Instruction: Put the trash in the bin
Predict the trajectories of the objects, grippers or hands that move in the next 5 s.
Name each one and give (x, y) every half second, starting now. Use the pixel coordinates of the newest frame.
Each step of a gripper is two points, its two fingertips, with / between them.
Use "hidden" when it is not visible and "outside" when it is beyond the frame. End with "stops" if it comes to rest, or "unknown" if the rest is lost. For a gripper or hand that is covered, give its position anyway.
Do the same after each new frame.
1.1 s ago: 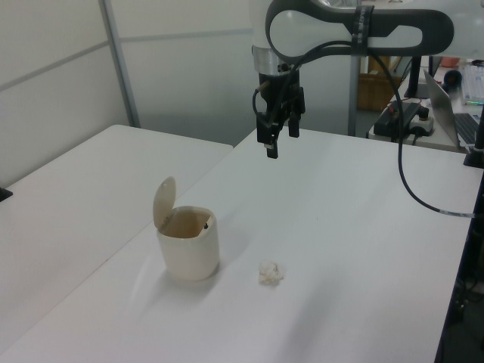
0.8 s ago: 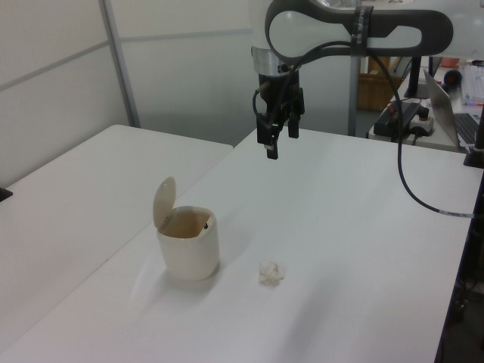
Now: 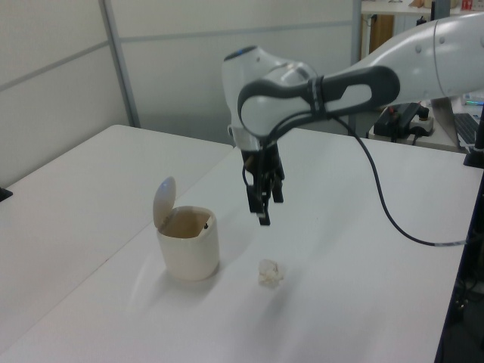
crumpled white paper ball: (271, 272) (271, 272) (270, 271) (258, 265) (229, 209) (207, 192) hidden hidden hidden hidden hidden
gripper: (278, 205)/(266, 226) (280, 241)/(272, 266) (279, 257)/(274, 276) (263, 254)/(260, 268) (239, 206)/(235, 219) (213, 182)/(202, 197) (223, 183)/(204, 205) (261, 169)/(240, 190) (292, 144)/(269, 163) (297, 136)/(273, 153) (297, 136)/(276, 154)

